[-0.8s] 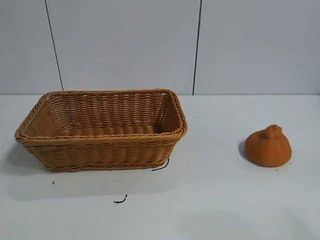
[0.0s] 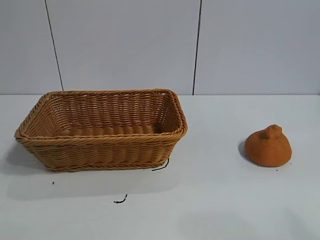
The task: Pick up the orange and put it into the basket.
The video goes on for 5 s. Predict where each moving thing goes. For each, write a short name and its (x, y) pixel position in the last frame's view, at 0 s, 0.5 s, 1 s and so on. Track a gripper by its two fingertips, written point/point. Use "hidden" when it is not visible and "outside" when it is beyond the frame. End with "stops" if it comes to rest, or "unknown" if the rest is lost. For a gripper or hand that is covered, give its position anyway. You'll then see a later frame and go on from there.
orange with knobby top: (268, 147) (268, 147) (268, 147) (268, 147) (269, 145) (271, 125) (276, 58) (266, 43) (208, 78) (149, 112) (134, 128)
black robot gripper: outside outside outside (261, 103)/(307, 104) (254, 146)/(292, 143) (268, 129)/(288, 120) (271, 63)/(294, 52) (262, 48)/(285, 37) (204, 83)/(224, 72) (147, 118)/(163, 107) (120, 92)/(154, 86)

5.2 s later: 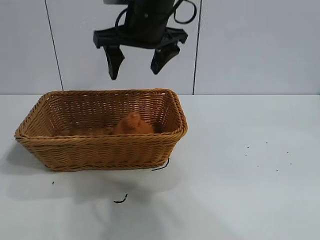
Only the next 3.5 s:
black robot gripper: (114, 79)/(155, 74) (165, 51)/(205, 43) (239, 44)/(279, 41) (260, 46)/(301, 46) (264, 71)/(309, 71) outside outside outside

